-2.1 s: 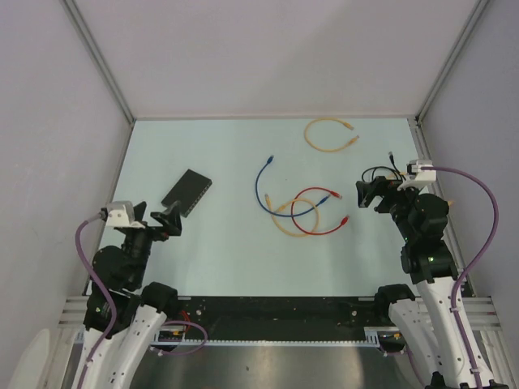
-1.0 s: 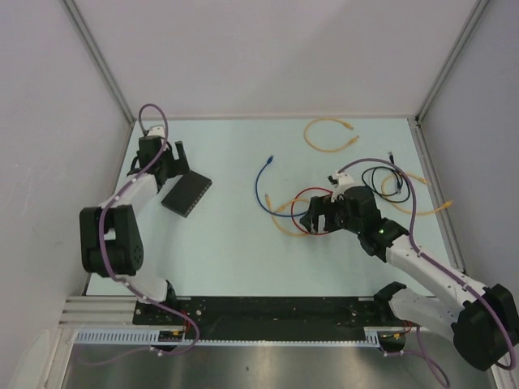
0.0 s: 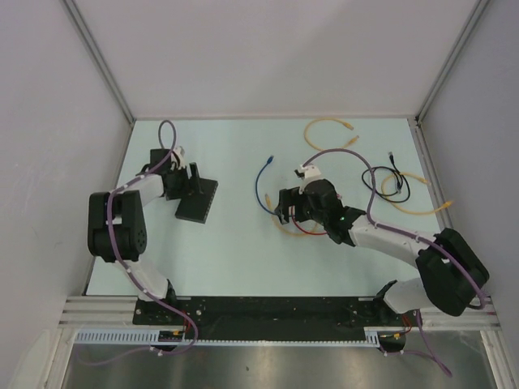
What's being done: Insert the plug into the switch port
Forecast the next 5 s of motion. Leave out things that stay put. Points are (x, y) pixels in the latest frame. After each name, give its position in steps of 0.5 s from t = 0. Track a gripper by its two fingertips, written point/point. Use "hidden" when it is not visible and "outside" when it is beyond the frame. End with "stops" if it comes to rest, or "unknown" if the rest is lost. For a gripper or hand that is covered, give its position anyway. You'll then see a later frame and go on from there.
black network switch: (197, 199) (225, 210) (237, 214) stops
blue ethernet cable: (282, 197) (282, 197) (283, 195) (285, 192) (296, 175) (307, 172) (294, 226) (293, 236) stops
yellow ethernet cable: (294, 216) (294, 216) (294, 215) (294, 215) (295, 214) (300, 212) (309, 213) (313, 213) stops
robot's left gripper: (185, 196)/(204, 192) (219, 202)/(238, 204) (216, 216)/(238, 220) (204, 205)/(229, 207) (210, 201)/(232, 198) (222, 189)/(240, 187) (234, 202)/(249, 199) (248, 219)/(258, 215) (263, 224)/(263, 224) stops
robot's right gripper: (276, 210)/(300, 204) (263, 188)/(286, 186) (254, 181)/(271, 181) (262, 184)/(262, 184) (266, 164)/(266, 164) (297, 139)/(297, 139) (271, 228)/(271, 228) (264, 235)/(264, 235) (268, 238)/(268, 238) (278, 209)/(286, 205) (258, 219)/(264, 216)

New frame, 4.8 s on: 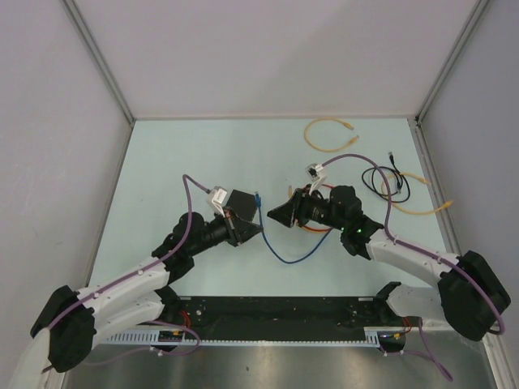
blue ethernet cable: (294, 237) (295, 237) (310, 240) (318, 248) (322, 254) (322, 250) (325, 247) (326, 245) (325, 247) (328, 247) (331, 244)
robot's left gripper: (262, 227)/(262, 227) (264, 228)/(264, 228) (245, 204)/(261, 205) (250, 205)/(263, 200) (260, 210)/(266, 208) (263, 209)/(263, 209) (267, 208)/(267, 208) (270, 206)/(270, 206) (270, 206)/(270, 206) (237, 185)/(252, 186) (228, 191)/(248, 191)
robot's right gripper: (268, 213)/(276, 210) (258, 218)/(258, 218) (263, 223)/(263, 223) (273, 222)/(273, 222) (272, 224)/(272, 224) (269, 227)/(278, 219) (276, 219)/(284, 208) (269, 220)/(272, 211) (270, 214)/(270, 213) (270, 220)/(270, 220) (271, 219)/(271, 219)

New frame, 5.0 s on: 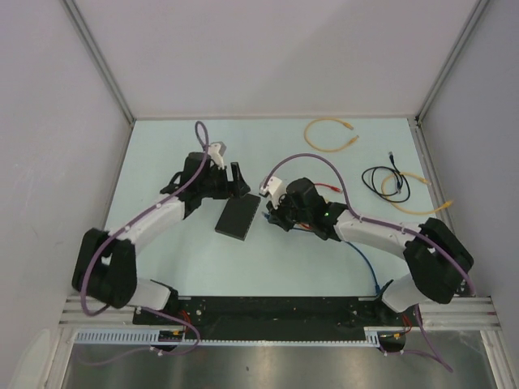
robot's left gripper: (227, 189)/(248, 188) (227, 197)/(246, 198) (230, 195)/(247, 198) (235, 196)/(249, 200) (235, 197)/(249, 200) (236, 197)/(250, 200) (241, 197)/(253, 200) (244, 199)/(254, 200) (239, 201)/(251, 202) (227, 206)/(245, 206) (209, 197)/(233, 197)
robot's right gripper: (271, 219)/(271, 219) (269, 216)/(269, 216) (270, 211)/(270, 211) (269, 212)/(269, 212) (268, 213)/(268, 213) (268, 212)/(268, 212) (270, 213)/(270, 213) (270, 215)/(270, 215) (265, 219)/(265, 219) (257, 215)/(266, 207) (286, 190)/(294, 188)

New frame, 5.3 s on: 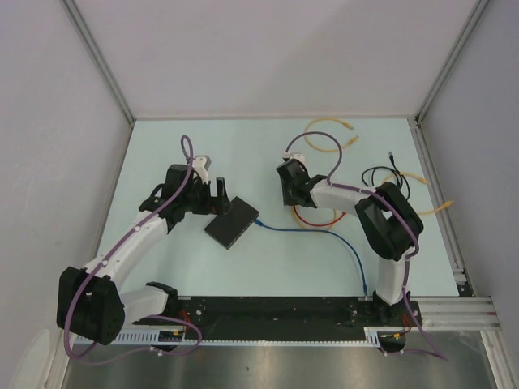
yellow ethernet cable: (313, 213) (313, 213) (313, 213) (313, 213) (308, 214) (295, 215) (283, 216) (281, 204) (285, 147) (266, 204) (284, 208)
red ethernet cable: (318, 203) (316, 203) (316, 203) (317, 203) (316, 203) (314, 203) (312, 203) (308, 203) (297, 175) (279, 185) (279, 185)
robot's left gripper: (205, 203)/(230, 205) (208, 204)/(232, 205) (208, 204)/(232, 205) (210, 204)/(233, 206) (214, 204)/(237, 204) (225, 192)/(242, 187) (234, 192)/(243, 189) (246, 172)/(246, 172) (246, 107)/(246, 107) (247, 158)/(247, 158) (257, 162)/(257, 162)
robot's right gripper: (289, 199)/(295, 199) (289, 199)/(293, 198) (288, 194)/(292, 193) (288, 195)/(291, 195) (282, 198)/(282, 198) (250, 196)/(250, 196) (244, 196)/(244, 196) (252, 186)/(257, 183) (280, 170)/(297, 162) (271, 182)/(287, 172) (267, 177)/(277, 165)

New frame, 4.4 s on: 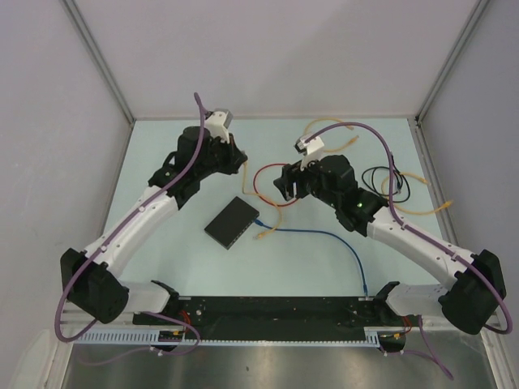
yellow ethernet cable: (263, 203) (281, 207) (299, 211) (303, 215) (301, 227) (297, 245) (293, 251) (284, 253) (285, 248) stops
robot's left gripper: (245, 156)/(245, 156) (256, 161)/(256, 161) (262, 165)/(262, 165) (268, 169)/(268, 169) (261, 171)/(269, 181) (216, 177)/(238, 179) (213, 200)/(236, 198) (212, 207)/(234, 206) (222, 204)/(239, 200) (235, 209)/(245, 204) (242, 204)/(247, 202)
robot's right gripper: (275, 181)/(292, 172) (265, 179)/(276, 167) (266, 179)/(272, 167) (266, 178)/(267, 174) (265, 186)/(265, 186) (260, 224)/(260, 224) (265, 233)/(265, 233) (260, 233)/(260, 233) (254, 215)/(254, 215) stops

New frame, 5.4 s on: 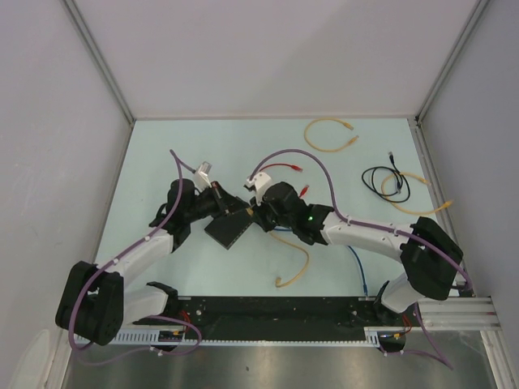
yellow ethernet cable: (286, 249) (288, 256) (290, 253) (291, 252) (289, 253) (284, 252) (278, 254) stops
robot's left gripper: (247, 204)/(247, 204) (248, 209)/(248, 209) (248, 206)/(248, 206) (248, 206)/(248, 206) (226, 195)/(240, 186) (215, 204)/(235, 202) (219, 210)/(238, 209) (221, 209)/(240, 208) (226, 210)/(242, 210) (229, 211)/(244, 212) (229, 215)/(242, 217)
robot's right gripper: (254, 217)/(254, 217) (253, 215)/(260, 209) (253, 216)/(258, 211) (255, 214)/(255, 214) (255, 221)/(255, 221) (260, 233)/(260, 233) (259, 228)/(259, 228) stops

